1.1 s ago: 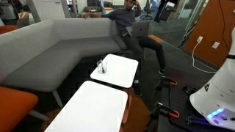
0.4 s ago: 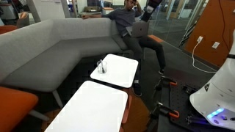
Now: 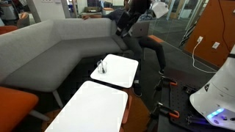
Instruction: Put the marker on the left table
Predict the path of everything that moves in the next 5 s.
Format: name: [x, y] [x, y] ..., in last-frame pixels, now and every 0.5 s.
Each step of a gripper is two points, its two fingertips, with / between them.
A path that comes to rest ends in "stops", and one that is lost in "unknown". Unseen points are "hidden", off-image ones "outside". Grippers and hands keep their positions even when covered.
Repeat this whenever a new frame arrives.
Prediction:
gripper: [126, 30]/[118, 34] [122, 35]/[113, 40] [114, 46]/[104, 51] [109, 53]/[104, 56] [106, 59]/[104, 60] [105, 61]/[102, 62] [105, 62]/[101, 64] [103, 62]/[100, 64] [103, 63]/[102, 64] [101, 61]/[100, 62] [101, 54]/[100, 54]

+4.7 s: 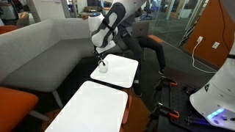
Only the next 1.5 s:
black and white marker: [102, 60] [100, 68] [101, 88] [100, 99]
gripper: [101, 58]/[100, 58] [100, 57]/[99, 58] [97, 84]/[95, 85] [99, 97]/[98, 98]

